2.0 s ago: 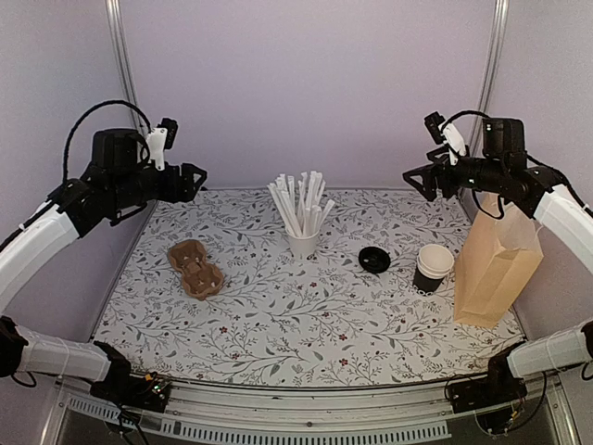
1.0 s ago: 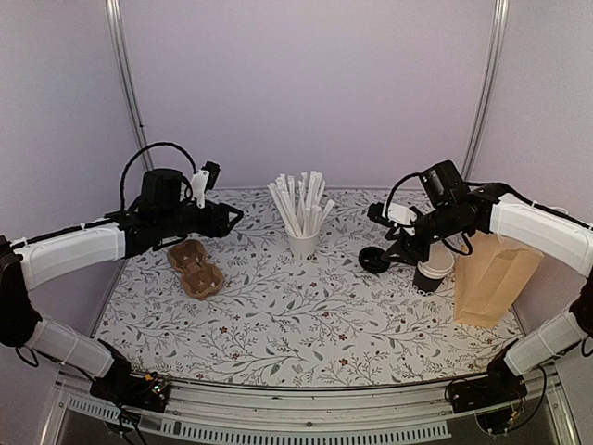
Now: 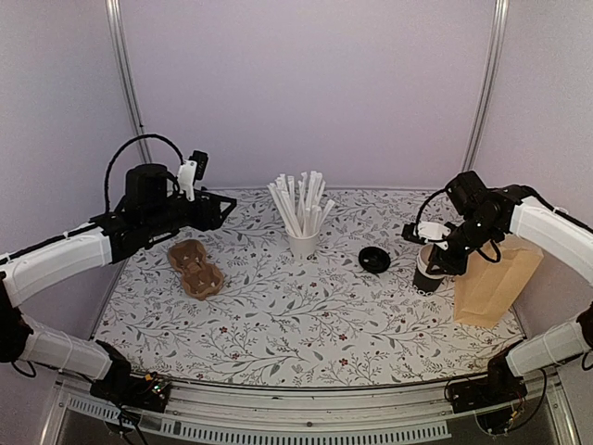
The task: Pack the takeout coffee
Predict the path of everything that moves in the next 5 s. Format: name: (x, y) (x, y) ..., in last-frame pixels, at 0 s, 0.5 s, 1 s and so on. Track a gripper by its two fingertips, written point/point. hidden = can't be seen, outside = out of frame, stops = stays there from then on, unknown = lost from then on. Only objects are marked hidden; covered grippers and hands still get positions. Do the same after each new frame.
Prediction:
black paper cup: (433, 267) (433, 267) (431, 267) (419, 268) (356, 272) (310, 272) (289, 269) (285, 266) (288, 269) (291, 272) (292, 275)
black paper cup: (431, 272) (431, 272) (428, 273) (416, 274) (354, 278) (308, 278) (286, 276) (282, 273) (286, 276) (289, 278) (290, 280)
robot's left gripper: (215, 198)/(236, 203) (216, 197)/(236, 202) (218, 198)/(239, 204) (217, 197)/(238, 203) (229, 237)/(250, 236) (251, 260)/(268, 251) (262, 267)/(275, 258) (264, 271)/(275, 262) (268, 277)/(278, 268) (271, 282)/(281, 271) (273, 284)/(281, 272)
robot's right gripper: (429, 271)/(432, 261) (430, 274)/(432, 267) (430, 268)/(430, 268) (422, 267)/(422, 267) (363, 271)/(363, 271) (310, 275)/(310, 275) (293, 270)/(293, 270) (289, 267)/(289, 267) (290, 272)/(290, 272) stops

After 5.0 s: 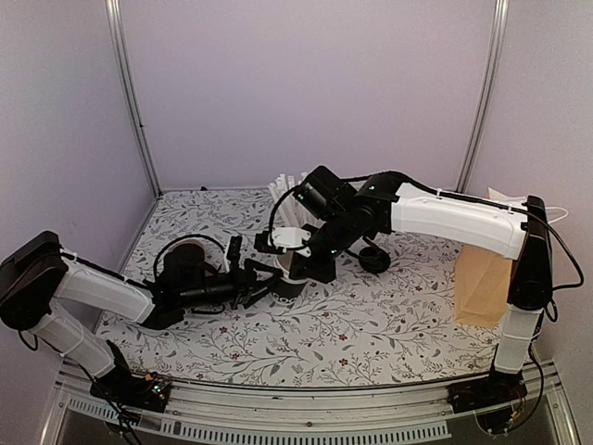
black paper cup: (292, 274) (296, 276) (285, 246) (286, 238) (298, 250) (318, 278) (338, 305) stops
black paper cup: (290, 280) (294, 282) (283, 274) (269, 270) (254, 269) (249, 266) (245, 264) (247, 265) (250, 265) (235, 194) (163, 218)
robot's left gripper: (273, 284)/(281, 272) (278, 287)/(283, 275) (274, 297)/(281, 285) (267, 285)/(276, 274) (248, 271)/(263, 260) (249, 267)/(266, 258) (232, 258)/(250, 247) (233, 273)/(251, 263) (248, 268)/(254, 264) (248, 205)/(249, 205) (163, 229)/(164, 229)
robot's right gripper: (292, 276)/(292, 276) (295, 276)/(295, 276) (292, 263)/(292, 263) (289, 228)/(289, 228) (312, 262)/(312, 262) (349, 316)/(349, 316) (348, 314)/(348, 314) (344, 313)/(344, 313) (349, 317)/(347, 309) (379, 284)/(379, 274) (385, 285)/(385, 275)

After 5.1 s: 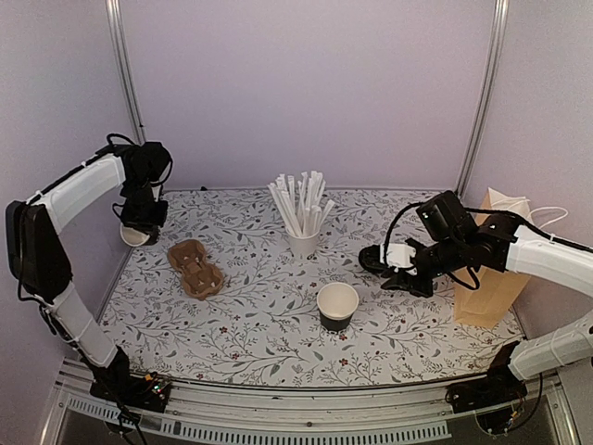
black paper cup: (140, 231) (139, 248) (142, 258) (147, 259) stops
brown paper bag: (496, 263) (496, 263) (496, 263) (496, 263) (496, 263) (496, 263) (496, 263) (496, 263) (496, 263) (494, 252) (483, 239)
robot's left gripper: (150, 233)/(151, 234) (148, 253)/(148, 253) (150, 259)/(150, 259) (138, 255)/(157, 256) (137, 232)/(156, 233) (190, 176)/(211, 182) (221, 174)/(242, 185) (217, 181)/(237, 193) (212, 177)/(232, 188) stops
robot's right gripper: (384, 286)/(384, 276) (381, 293)/(381, 283) (380, 293)/(380, 284) (379, 293)/(380, 284) (380, 289)/(380, 281) (389, 272)/(391, 264) (409, 305)/(409, 298) (435, 334)/(434, 332) (454, 339)/(454, 339) (472, 315)/(472, 314) (441, 254)/(441, 254)

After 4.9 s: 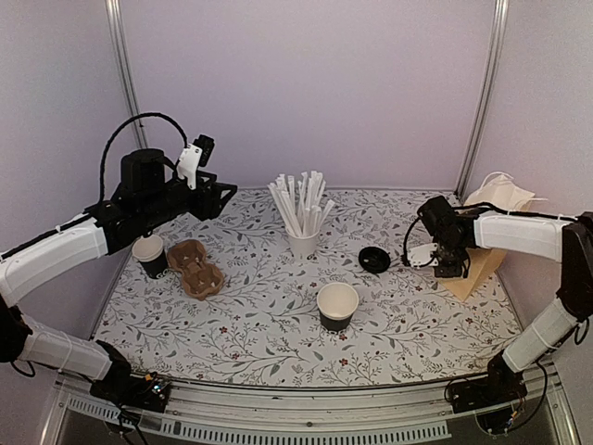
black cup lid: (374, 260) (374, 260) (374, 260) (374, 260) (377, 256) (380, 253) (382, 246) (374, 210) (365, 194) stops
robot's left gripper: (215, 178)/(235, 189) (214, 177)/(234, 188) (214, 178)/(236, 189) (214, 179)/(237, 190) (215, 179)/(237, 190) (215, 179)/(237, 190) (217, 186)/(237, 200) (245, 180)/(268, 212) (311, 185)/(339, 221) (339, 180)/(370, 214) (345, 185)/(375, 222)
robot's right gripper: (446, 263)/(446, 262) (419, 242)/(419, 239) (387, 273)/(388, 263) (376, 272)/(376, 260) (374, 274)/(375, 266) (375, 270)/(375, 268) (383, 261)/(383, 259) (378, 230)/(378, 227) (379, 211)/(377, 209) stops

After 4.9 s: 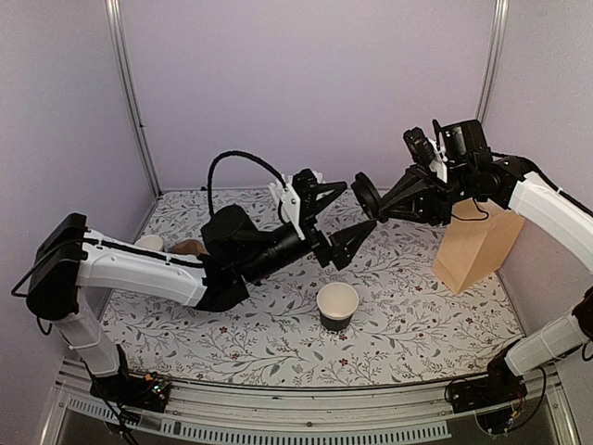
black cup lid: (367, 196) (367, 195) (373, 210) (385, 256) (381, 300) (385, 308) (387, 307) (387, 307) (387, 307) (387, 295) (378, 247)
robot's left gripper: (345, 185)/(374, 222) (348, 185)/(379, 221) (349, 183)/(378, 213) (344, 185)/(373, 212) (344, 199)/(371, 223) (316, 205)/(344, 231) (297, 231)/(324, 249) (285, 240)/(311, 252) (278, 235)/(304, 246) (273, 235)/(299, 246) (271, 224)/(297, 244)
robot's right gripper: (382, 211)/(380, 208) (383, 210)/(380, 207) (385, 210)/(379, 204) (396, 202)/(388, 194) (389, 212)/(387, 205) (404, 270)/(405, 259) (403, 319)/(401, 309) (400, 323)/(398, 312) (398, 325)/(396, 315) (398, 322)/(397, 319) (378, 247)/(378, 243)

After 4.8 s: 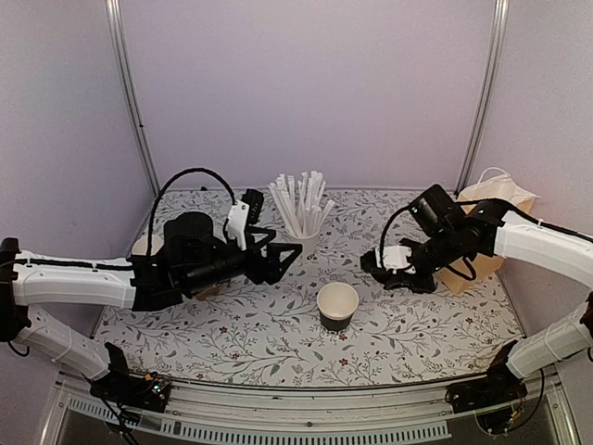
black paper cup: (337, 306) (337, 306) (337, 306) (337, 306) (337, 306) (337, 306) (337, 306) (337, 306) (336, 306) (327, 310) (313, 322)
black cup lid: (385, 272) (362, 197) (365, 207) (366, 207) (367, 205) (368, 203) (362, 204) (319, 219) (279, 232) (263, 232) (257, 233)
robot's left gripper: (274, 232)/(300, 247) (281, 200)/(311, 235) (325, 196)/(369, 247) (333, 188)/(379, 238) (341, 186)/(383, 234) (347, 188)/(386, 231) (348, 189)/(382, 226) (298, 199)/(327, 229) (264, 225)/(288, 247) (248, 228)/(272, 249) (239, 225)/(263, 247)
robot's right gripper: (387, 286)/(386, 283) (377, 215)/(375, 212) (383, 218)/(380, 217) (385, 218)/(381, 216) (386, 217)/(382, 215) (387, 216)/(382, 213) (390, 216)/(378, 209) (397, 260)/(392, 242) (374, 308)/(370, 284) (346, 322)/(340, 302) (333, 336)/(324, 313)

